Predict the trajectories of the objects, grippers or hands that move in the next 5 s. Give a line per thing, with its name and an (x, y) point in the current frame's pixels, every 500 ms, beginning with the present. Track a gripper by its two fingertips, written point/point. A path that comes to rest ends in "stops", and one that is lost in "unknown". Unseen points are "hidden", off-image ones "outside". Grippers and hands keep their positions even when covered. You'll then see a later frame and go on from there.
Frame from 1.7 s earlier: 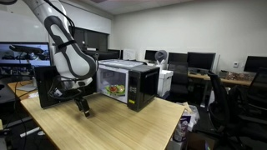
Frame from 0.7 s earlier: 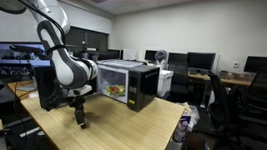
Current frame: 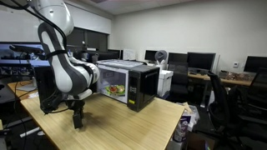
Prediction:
gripper: (82, 131)/(83, 121) (82, 131)/(83, 121) (82, 131)/(83, 121) (82, 132)/(83, 121) (84, 126)/(85, 116) (90, 115)/(90, 105) (99, 96)/(98, 88) (97, 88)/(96, 85) (95, 89)/(95, 89) (96, 88)/(96, 88) (98, 95)/(97, 95)

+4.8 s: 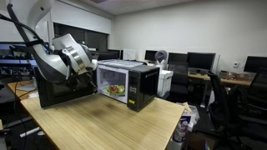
green plate with food: (115, 90) (115, 90) (115, 90) (116, 90) (118, 89) (122, 87) stops
gripper: (96, 93)/(96, 93) (105, 94)/(105, 94) (108, 97)/(107, 97) (107, 97)/(107, 97) (111, 92)/(111, 92) (115, 90)/(115, 90) (116, 90)/(115, 90) (114, 96)/(110, 91) (102, 108)/(98, 100) (101, 103)/(101, 96) (98, 97)/(101, 92)

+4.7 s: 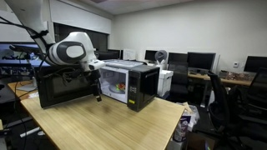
black microwave door with green handle: (67, 85) (67, 85) (67, 85) (67, 85) (67, 85) (67, 85) (67, 85) (67, 85) (67, 85) (72, 88) (93, 87)
gripper: (100, 101)/(101, 94) (97, 95)/(102, 90) (99, 87)/(102, 83) (100, 78)/(97, 74) (102, 65)/(96, 62) (88, 51)/(80, 48) (65, 50)/(54, 45) (44, 56)/(35, 53) (45, 68)/(43, 67) (68, 77)/(68, 77) (93, 90)/(93, 90)

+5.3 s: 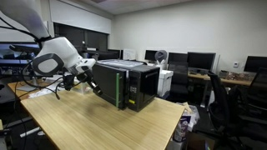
gripper: (101, 94)/(101, 94) (115, 75)/(115, 75) (119, 78)/(119, 78) (102, 108)/(102, 104) (97, 118)/(97, 109) (105, 107)/(98, 102) (102, 94)/(91, 90) (102, 85)/(93, 84) (93, 80)/(85, 79) (94, 73)/(86, 71) (97, 67)/(90, 65)

